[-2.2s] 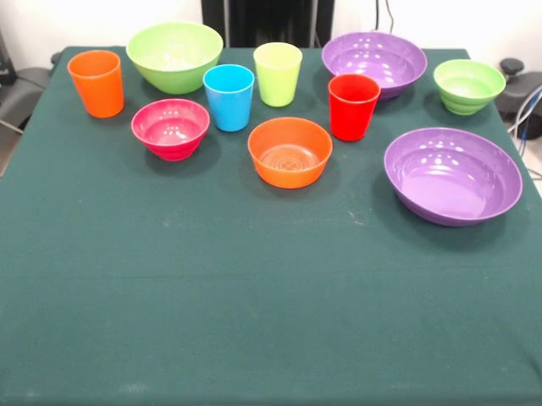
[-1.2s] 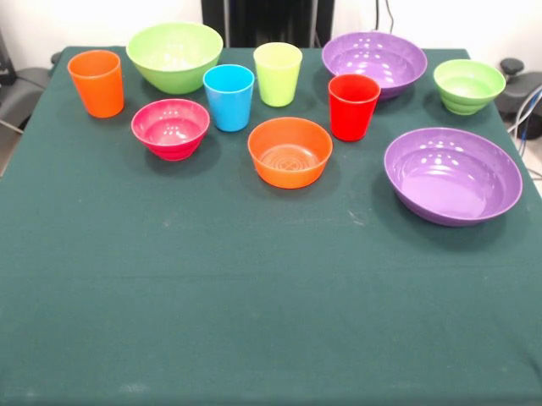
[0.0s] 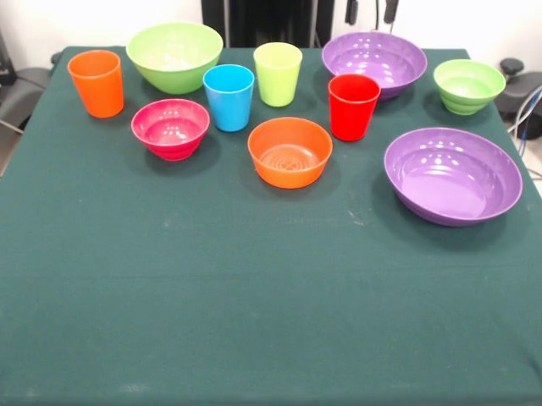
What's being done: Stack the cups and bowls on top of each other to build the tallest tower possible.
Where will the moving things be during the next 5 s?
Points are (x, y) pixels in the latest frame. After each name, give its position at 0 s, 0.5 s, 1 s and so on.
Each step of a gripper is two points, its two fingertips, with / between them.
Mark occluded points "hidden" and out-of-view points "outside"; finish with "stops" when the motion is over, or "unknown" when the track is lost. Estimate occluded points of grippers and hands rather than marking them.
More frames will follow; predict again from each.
robot gripper: (350, 24)/(389, 23) (348, 42)/(385, 40) (347, 48)/(383, 46) (336, 50)/(373, 49) (325, 53)/(362, 53) (324, 55)/(360, 55) (324, 56)/(360, 56) (324, 56)/(359, 56) (324, 56)/(359, 56) (323, 56)/(358, 56) (318, 56)/(354, 57)

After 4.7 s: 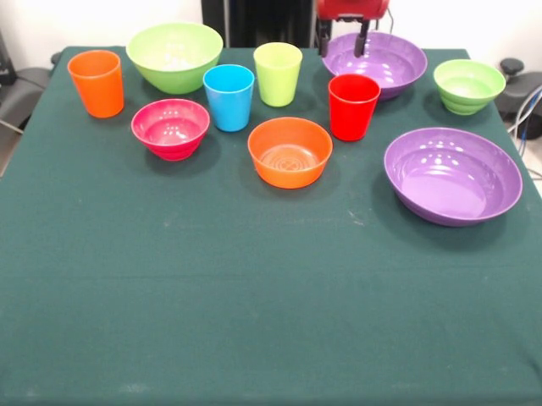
orange bowl: (290, 152) (290, 152) (290, 152) (290, 152) (290, 152) (290, 152) (290, 152) (285, 151) (277, 149) stops
red cup: (352, 107) (352, 107) (352, 107) (352, 107) (350, 109) (353, 122) (356, 128) (351, 129) (344, 129) stops
robot gripper: (323, 56)/(358, 56) (316, 58)/(352, 59) (315, 67)/(353, 68) (312, 92)/(351, 92) (309, 116)/(348, 117) (308, 130)/(347, 131) (306, 137)/(344, 137) (300, 139)/(338, 139) (297, 142)/(334, 142) stops

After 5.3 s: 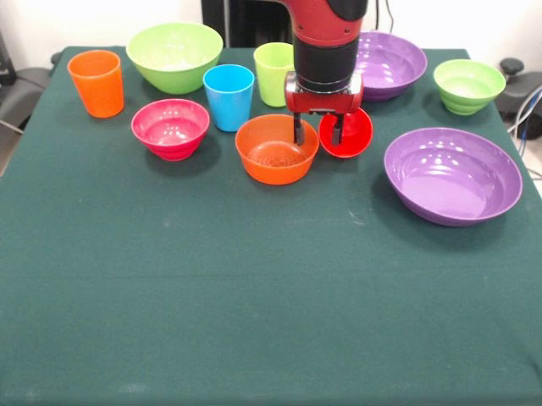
orange bowl: (277, 149) (280, 142) (283, 137) (296, 124) (317, 103) (318, 89) (316, 84) (305, 84) (278, 105) (273, 125) (260, 150)
red cup: (346, 130) (347, 134) (349, 135) (364, 121) (389, 97) (392, 82) (392, 78) (381, 79) (354, 104) (348, 124) (335, 151)
robot gripper: (299, 144)/(336, 144) (308, 144)/(332, 146) (313, 143)/(332, 146) (327, 128)/(346, 131) (351, 104)/(367, 107) (353, 88)/(370, 92) (353, 83)/(370, 88) (341, 85)/(358, 90) (314, 107)/(330, 112) (308, 127)/(325, 132) (296, 152)/(312, 157)

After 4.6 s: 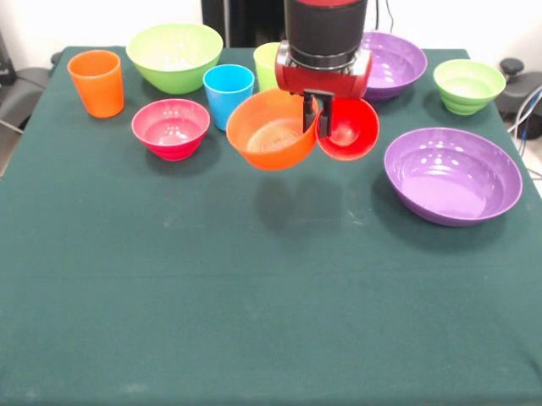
orange bowl: (273, 129) (257, 155) (248, 176) (244, 193) (246, 199) (245, 202) (243, 205) (245, 205) (280, 190) (325, 159) (338, 147)
red cup: (347, 128) (332, 156) (321, 177) (317, 192) (320, 197) (320, 199) (318, 200) (320, 198) (349, 168) (390, 123) (401, 109)
robot gripper: (307, 131)/(324, 136) (293, 157)/(309, 162) (283, 179)/(300, 184) (279, 195)/(296, 200) (280, 200)/(299, 205) (281, 203)/(299, 206) (283, 205)/(297, 206) (284, 202)/(299, 203) (311, 175)/(327, 175) (351, 136)/(367, 135) (363, 124)/(379, 121)

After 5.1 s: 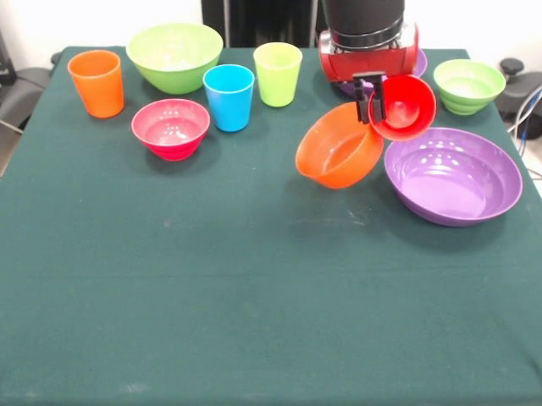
orange bowl: (340, 145) (322, 165) (295, 183) (277, 189) (275, 192) (270, 196) stops
red cup: (402, 107) (386, 129) (357, 147) (336, 161) (342, 185) (344, 198) (345, 200) (346, 199) (348, 193) (348, 216) (348, 224)
robot gripper: (364, 123)/(380, 120) (347, 143)/(363, 141) (319, 160)/(335, 159) (300, 171)/(317, 170) (308, 194)/(324, 194) (306, 205)/(339, 204) (303, 207)/(346, 204) (305, 200)/(348, 198) (313, 168)/(358, 165) (325, 144)/(371, 140) (331, 142)/(375, 136)

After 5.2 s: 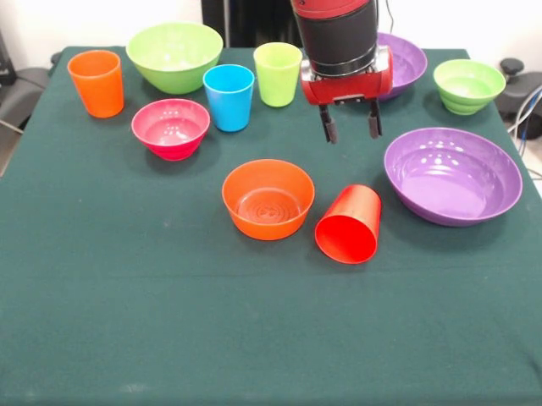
robot gripper: (332, 142)/(376, 137) (331, 141)/(375, 136) (326, 149)/(368, 144) (315, 161)/(356, 158) (306, 163)/(346, 161) (294, 163)/(334, 161) (278, 163)/(317, 162) (271, 163)/(309, 162) (266, 160)/(305, 160) (254, 153)/(295, 154) (246, 151)/(288, 152)

